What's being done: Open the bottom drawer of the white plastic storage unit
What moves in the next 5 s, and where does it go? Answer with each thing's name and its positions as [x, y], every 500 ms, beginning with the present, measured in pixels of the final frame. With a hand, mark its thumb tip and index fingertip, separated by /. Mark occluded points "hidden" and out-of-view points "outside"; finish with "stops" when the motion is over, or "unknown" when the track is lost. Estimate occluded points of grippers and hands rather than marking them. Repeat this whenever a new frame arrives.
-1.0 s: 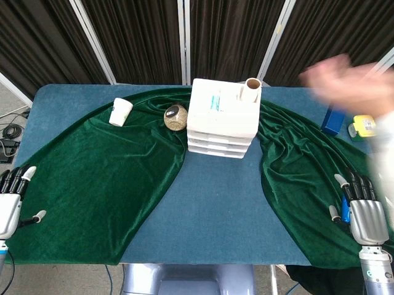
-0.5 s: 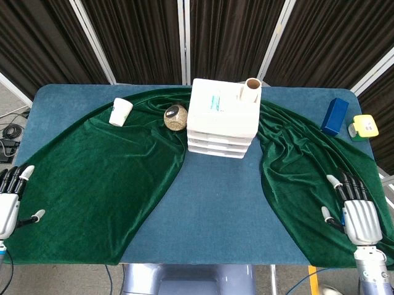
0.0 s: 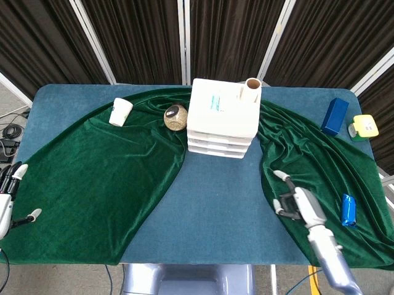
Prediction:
right robot hand: [275, 200]/[275, 172] [227, 188]/[223, 167] [211, 178]/[210, 162] [208, 170]/[208, 156] [207, 166]/[207, 153] [209, 165]/[209, 153] [214, 165]/[213, 153] [213, 164]/[213, 153] [211, 164]/[210, 153] [209, 167]/[206, 156] [210, 173]/[207, 160]

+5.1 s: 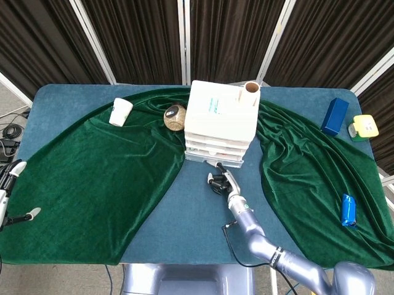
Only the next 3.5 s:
clear plastic drawer: [214, 157] [214, 157] [214, 157] [214, 157] [214, 157] [213, 158] [212, 165] [213, 169]
right robot hand: [210, 174]/[207, 161] [212, 179]/[216, 163] [214, 197]/[218, 178] [225, 191]/[223, 168] [235, 179]/[238, 161] [233, 179]/[235, 163] [233, 187]/[234, 174] [237, 188]/[237, 165]

